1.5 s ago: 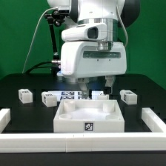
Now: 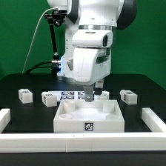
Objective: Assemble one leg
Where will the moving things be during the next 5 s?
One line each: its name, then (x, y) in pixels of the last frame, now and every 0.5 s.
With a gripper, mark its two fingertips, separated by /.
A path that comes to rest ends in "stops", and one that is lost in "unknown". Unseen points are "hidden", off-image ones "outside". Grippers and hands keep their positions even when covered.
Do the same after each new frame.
white square tabletop: (89, 116) (89, 116) (89, 116) (89, 116) (89, 116) (89, 116) (89, 116) (89, 117) (86, 117) (91, 118) (97, 119)
gripper: (90, 101)/(97, 96) (92, 101)/(96, 96) (94, 102)/(96, 96) (92, 103)/(93, 96) (89, 101)/(91, 95) (89, 110)/(91, 102) (88, 113)/(90, 105) (89, 111)/(90, 107) (89, 109)/(90, 108) (90, 110)/(90, 109) (93, 111)/(93, 110)

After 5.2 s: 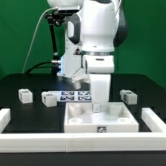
white square tabletop: (99, 119) (111, 121) (117, 124) stops
gripper: (95, 111)/(95, 110) (109, 112)/(108, 112) (112, 115)/(112, 114) (113, 116)/(111, 113) (114, 119)/(110, 111) (116, 114)/(112, 106) (119, 94)/(117, 89) (111, 95)/(120, 91) (115, 91)/(133, 89) (120, 88)/(142, 87) (118, 90)/(138, 87)

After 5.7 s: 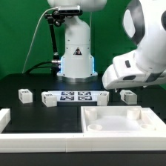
white table leg with tags: (129, 97) (129, 97) (127, 97) (126, 96) (123, 86) (123, 74) (125, 75) (127, 76) (133, 80) (135, 83) (139, 90)
gripper: (120, 91)/(139, 88) (118, 96)/(137, 96) (118, 98)/(135, 97) (122, 98)/(131, 98) (119, 90)/(128, 89) (118, 70)/(127, 70) (120, 77)/(130, 76) (122, 72)/(132, 71) (125, 78)/(135, 78) (129, 78)/(140, 77) (137, 83)/(148, 82)

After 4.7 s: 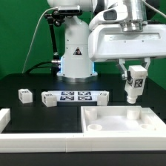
white table leg with tags: (136, 83) (142, 94) (148, 104) (147, 111) (146, 112) stops
gripper: (129, 79)/(140, 78) (141, 89)/(153, 88) (141, 101)/(154, 100) (141, 108)/(153, 106) (134, 109)/(158, 107) (133, 109)/(159, 106) (133, 101)/(160, 98) (135, 104)/(161, 99) (135, 104)/(159, 100) (142, 103)/(154, 101) (141, 102)/(155, 102)

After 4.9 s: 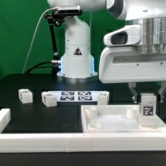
gripper: (141, 102)/(155, 102) (141, 103)/(154, 104) (142, 102)/(153, 104) (137, 101)/outside (139, 103)/outside (139, 106)/(165, 103) (145, 105)/(160, 103) (142, 105)/(156, 105) (140, 105)/(153, 106) (141, 104)/(152, 106) (133, 102)/(162, 105)

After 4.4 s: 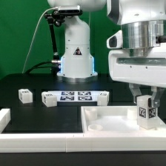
gripper: (141, 104)/(152, 106) (134, 103)/(160, 106) (134, 103)/(165, 103) (136, 105)/(162, 103) (139, 105)/(156, 104) (141, 105)/(155, 104) (142, 104)/(156, 106) (143, 104)/(156, 106) (135, 104)/(165, 106) (135, 106)/(165, 105) (137, 107)/(160, 104)

